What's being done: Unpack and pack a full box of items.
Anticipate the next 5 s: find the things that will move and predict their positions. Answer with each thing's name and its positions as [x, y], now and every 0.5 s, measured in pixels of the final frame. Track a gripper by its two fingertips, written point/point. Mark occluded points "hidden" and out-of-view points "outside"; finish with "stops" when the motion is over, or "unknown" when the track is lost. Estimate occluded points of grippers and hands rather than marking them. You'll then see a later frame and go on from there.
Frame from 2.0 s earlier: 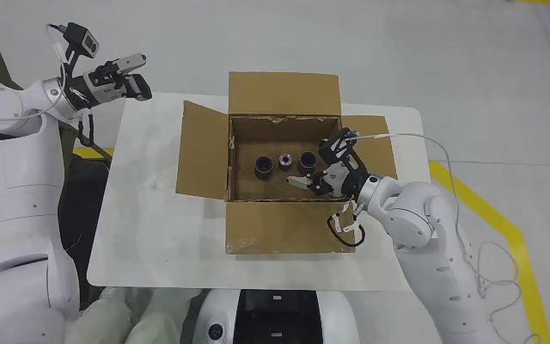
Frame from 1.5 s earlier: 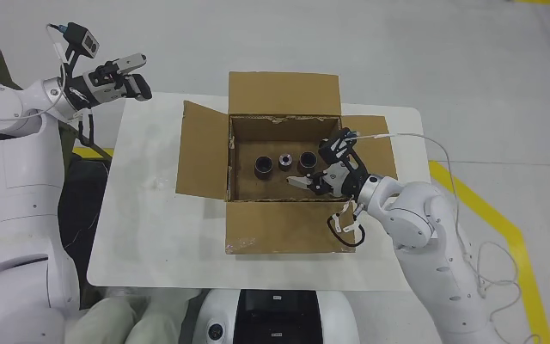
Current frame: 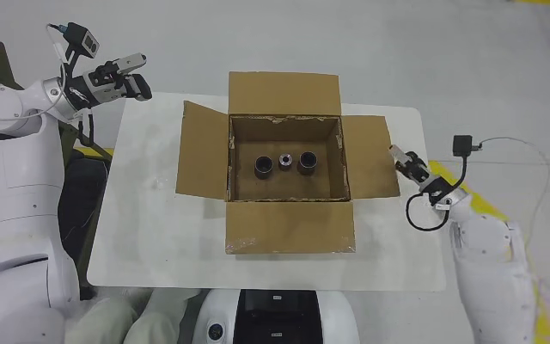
robot's left gripper: [154, 84]/[141, 57] [154, 84]/[141, 57] [154, 84]/[141, 57] [154, 84]/[141, 57] [154, 84]/[141, 57] [154, 84]/[141, 57] [178, 104]/[171, 79] [195, 109]/[182, 79] [219, 97]/[203, 63] [244, 105]/[235, 71] [254, 116]/[262, 100]
robot's right gripper: [391, 147]/[401, 157] [385, 157]/[389, 160] [373, 161]/[374, 149] [325, 167]/[335, 150] [292, 183]/[313, 165] stops

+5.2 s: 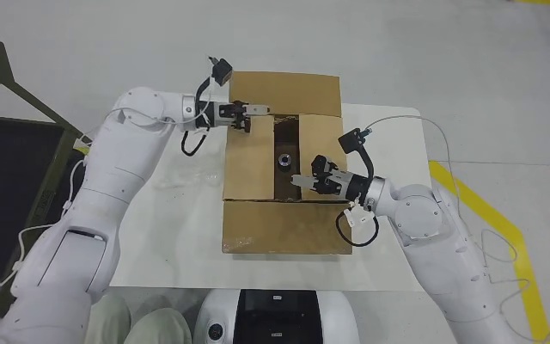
robot's left gripper: [255, 122]/[267, 110] [244, 97]/[250, 79] [218, 81]/[223, 60] [217, 77]/[223, 57] [217, 77]/[223, 57] [220, 84]/[230, 64] [229, 93]/[242, 72] [237, 84]/[242, 58] [239, 77]/[230, 50] [244, 84]/[231, 58] [243, 113]/[233, 90]
robot's right gripper: [291, 180]/[314, 163] [291, 180]/[314, 163] [295, 185]/[313, 167] [314, 207]/[322, 192] stops

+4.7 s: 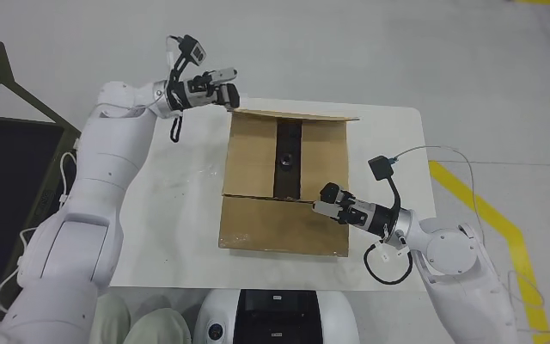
robot's left gripper: [243, 95]/[233, 72] [244, 120]/[235, 97] [242, 122]/[242, 105] stops
robot's right gripper: [314, 206]/[322, 192] [314, 207]/[322, 192] [314, 207]/[322, 192] [314, 207]/[322, 192] [314, 206]/[322, 192] [314, 206]/[322, 192] [336, 206]/[341, 200] [352, 221]/[357, 221] [349, 233]/[338, 237] [370, 226]/[339, 230] [361, 199]/[336, 202]

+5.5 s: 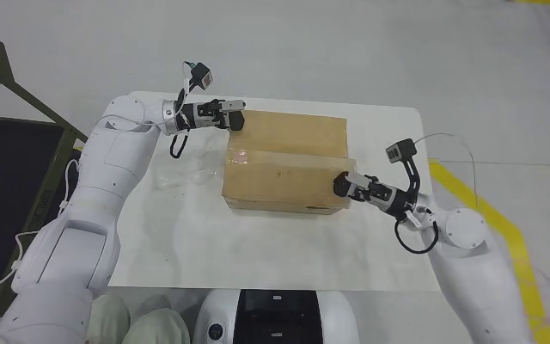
robot's left gripper: [242, 121]/[242, 104] [242, 121]/[242, 104] [242, 121]/[242, 104] [242, 121]/[242, 104] [242, 121]/[242, 104] [242, 121]/[242, 104] [242, 121]/[242, 104] [239, 110]/[235, 93] [206, 107]/[201, 88] [204, 128]/[202, 111] [210, 139]/[209, 127]
robot's right gripper: [348, 174]/[335, 181] [342, 151]/[335, 164] [348, 142]/[342, 159] [356, 134]/[343, 153] [349, 129]/[342, 152] stops

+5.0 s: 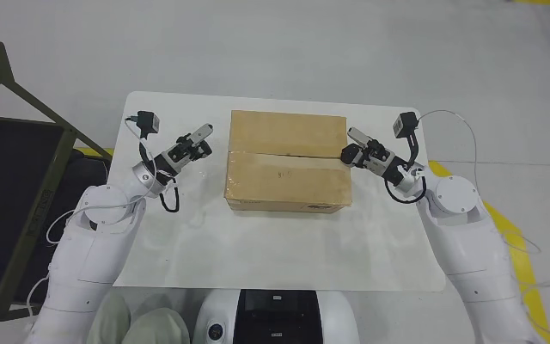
robot's left gripper: [210, 139]/[209, 127] [206, 133]/[202, 120] [187, 155]/[168, 150] [189, 164]/[173, 161] [204, 178]/[180, 167] [221, 183]/[198, 167] [227, 179]/[208, 160] [227, 165]/[207, 145] [216, 149]/[184, 137] [217, 146]/[179, 138] [234, 141]/[193, 138]

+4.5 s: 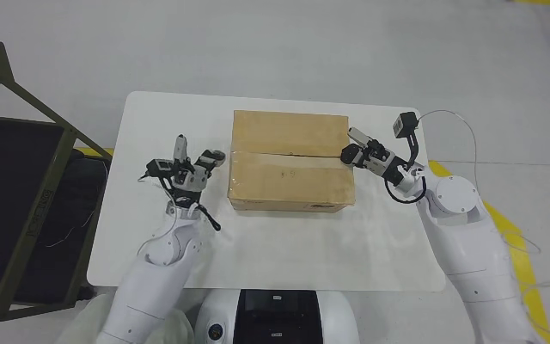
robot's left gripper: [217, 146]/[179, 138] [234, 141]/[193, 138] [277, 149]/[249, 145] [275, 155]/[242, 155] [206, 149]/[164, 150] [177, 152]/[166, 153] [180, 161]/[203, 176] [194, 169]/[215, 181] [214, 175]/[230, 187] [218, 173]/[233, 183] [214, 163]/[215, 164]

